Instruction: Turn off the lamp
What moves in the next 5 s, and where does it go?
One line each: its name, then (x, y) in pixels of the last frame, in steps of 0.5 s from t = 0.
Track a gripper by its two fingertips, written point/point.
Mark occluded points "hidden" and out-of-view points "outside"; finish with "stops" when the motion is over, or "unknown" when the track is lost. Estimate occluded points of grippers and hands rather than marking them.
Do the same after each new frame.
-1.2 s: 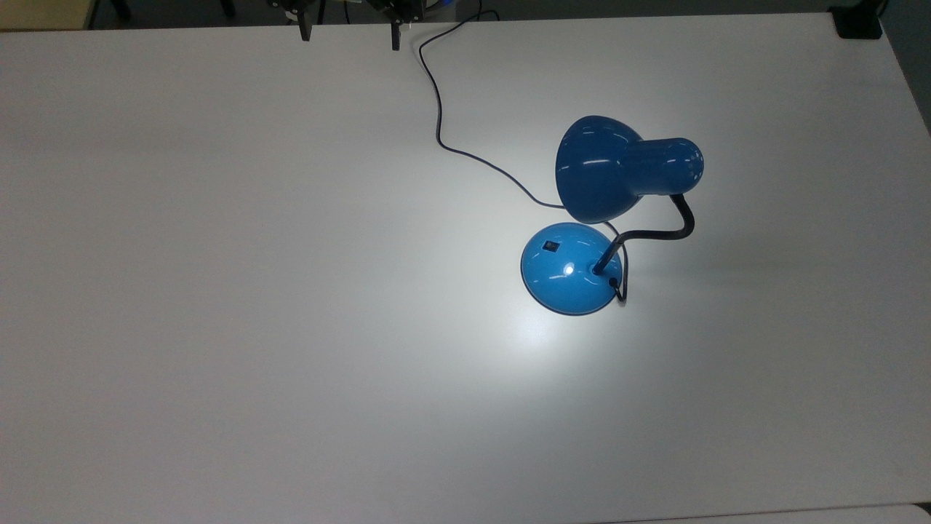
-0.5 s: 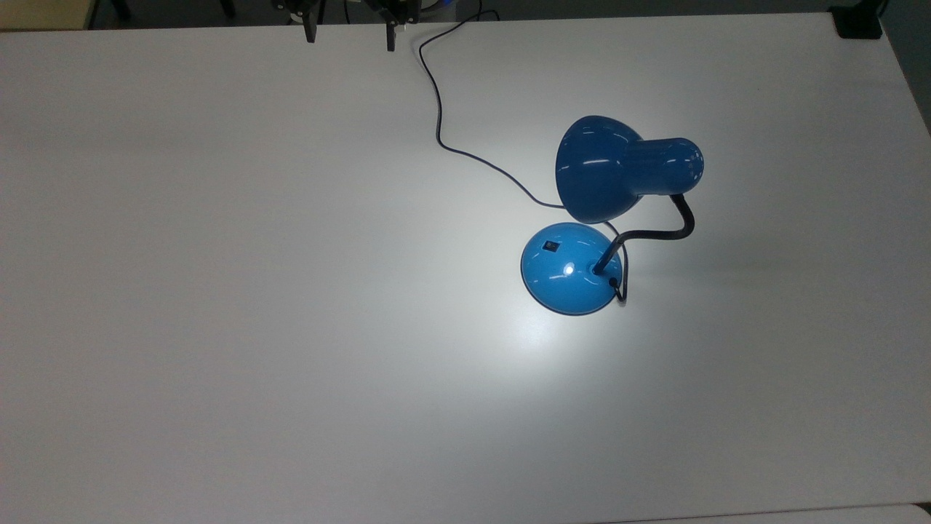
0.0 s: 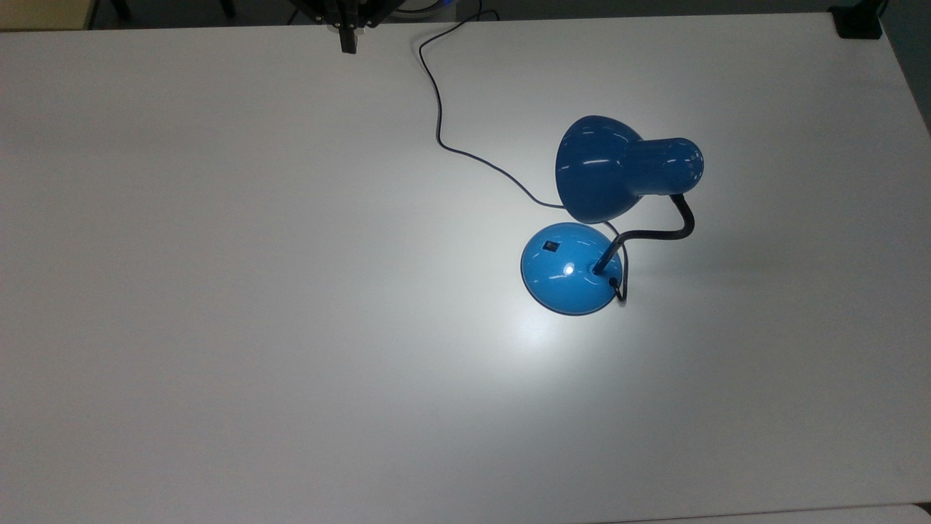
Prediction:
gripper: (349, 49)/(352, 49) (392, 76)/(392, 76) (486, 171)/(487, 171) (511, 211)/(511, 210) (537, 225)/(538, 225) (543, 247)/(544, 247) (546, 250)/(546, 249) (541, 250)/(541, 250) (510, 249)/(511, 249) (439, 211)/(439, 211) (360, 152)/(360, 151)

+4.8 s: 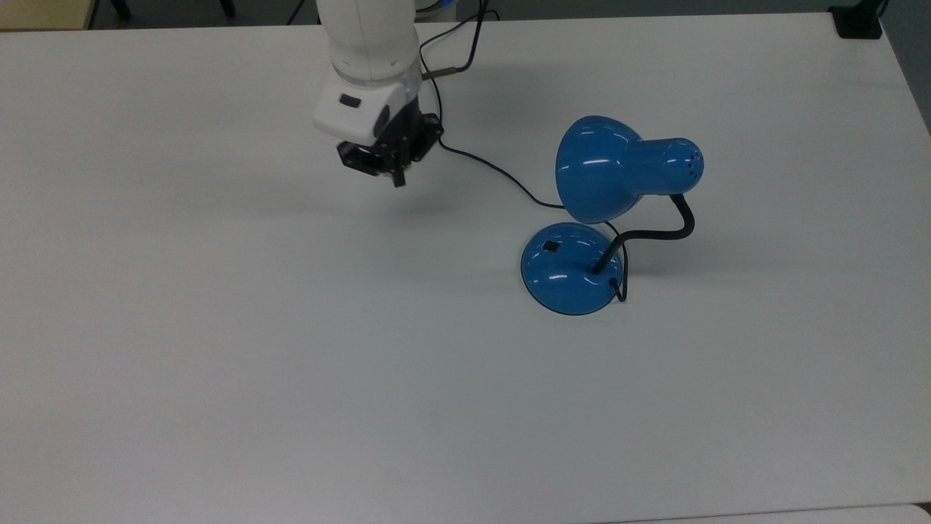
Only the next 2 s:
gripper: (394, 183)/(395, 182) (337, 115)/(338, 115) (320, 65)/(337, 65) (297, 37)/(377, 41) (290, 33)/(371, 37)

